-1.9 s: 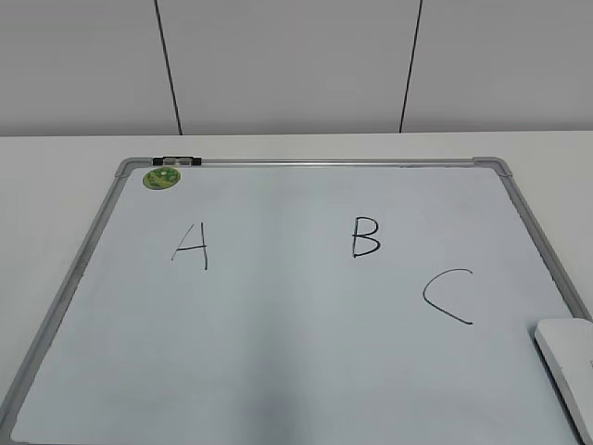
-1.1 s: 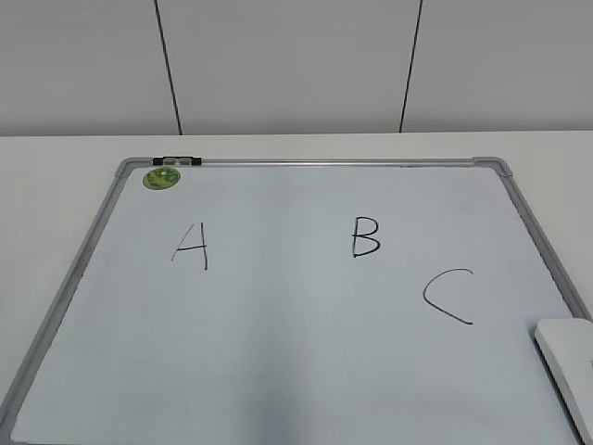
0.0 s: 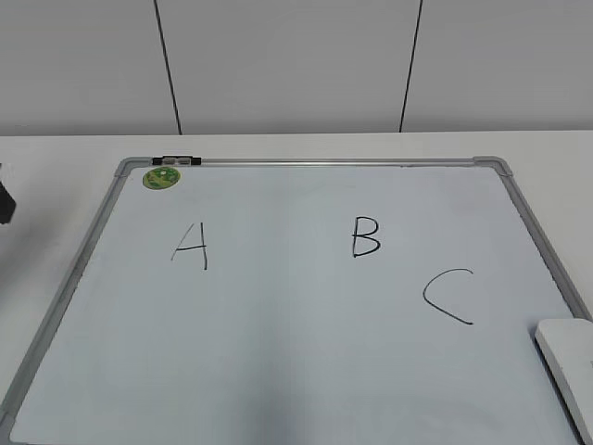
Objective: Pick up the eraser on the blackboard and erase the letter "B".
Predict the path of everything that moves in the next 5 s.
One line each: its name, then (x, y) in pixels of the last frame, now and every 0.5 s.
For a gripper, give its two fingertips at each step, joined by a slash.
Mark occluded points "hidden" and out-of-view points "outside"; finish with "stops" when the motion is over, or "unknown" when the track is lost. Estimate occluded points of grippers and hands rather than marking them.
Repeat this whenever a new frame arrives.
left gripper: (6, 222)/(0, 225) (50, 237)/(28, 240) (78, 249)/(48, 250) (82, 254)/(57, 255) (85, 260)/(67, 261) (87, 258)/(78, 261) stops
right gripper: outside outside outside outside outside outside outside outside outside (588, 374)/(591, 367) (573, 382)/(591, 374)

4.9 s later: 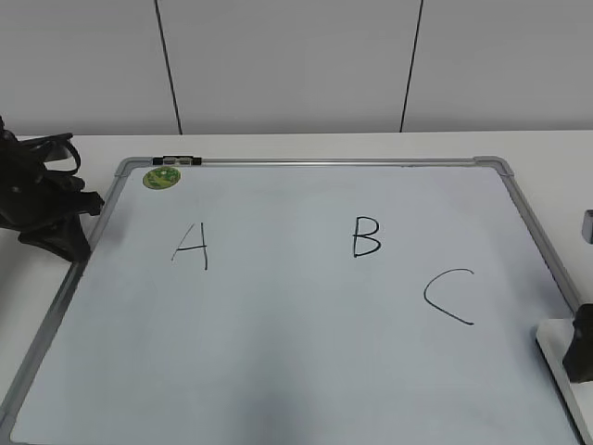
white rectangular eraser: (584, 380) (585, 379) (585, 377) (544, 334) (474, 264) (416, 214) (388, 220) (338, 240) (340, 238) (375, 222) (403, 212)
right gripper: (574, 381)/(591, 374) (569, 383)/(591, 375) (565, 386)/(591, 376) (521, 344)/(555, 331) (450, 272)/(492, 256) (392, 222)/(438, 203) (366, 230)/(408, 207) (317, 253)/(358, 225) (319, 250)/(360, 223) (354, 232)/(396, 210) (380, 221)/(424, 201)

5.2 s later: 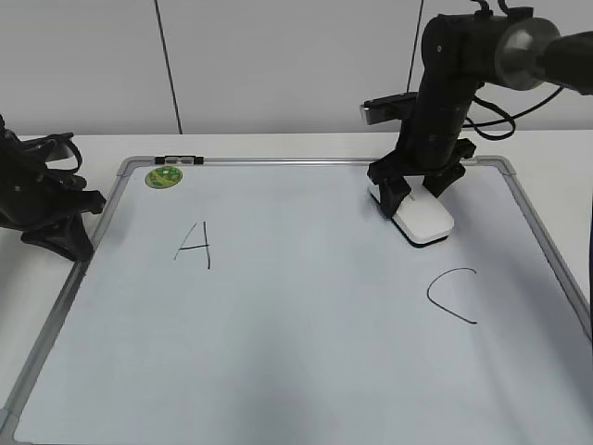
white rectangular eraser: (411, 209) (435, 138) (549, 216) (545, 243) (536, 261) stops
left gripper: (90, 258)/(81, 261) (90, 258)/(81, 261) (90, 258)/(81, 261) (90, 258)/(81, 261) (88, 246)/(73, 250) (84, 216)/(54, 221) (81, 191)/(38, 197) outside outside outside outside
right gripper: (388, 217)/(433, 198) (409, 147)/(458, 127) (519, 221)/(579, 210) (514, 248)/(576, 241) (517, 232)/(573, 226) (546, 152)/(584, 146) (570, 84)/(591, 79) outside outside outside outside

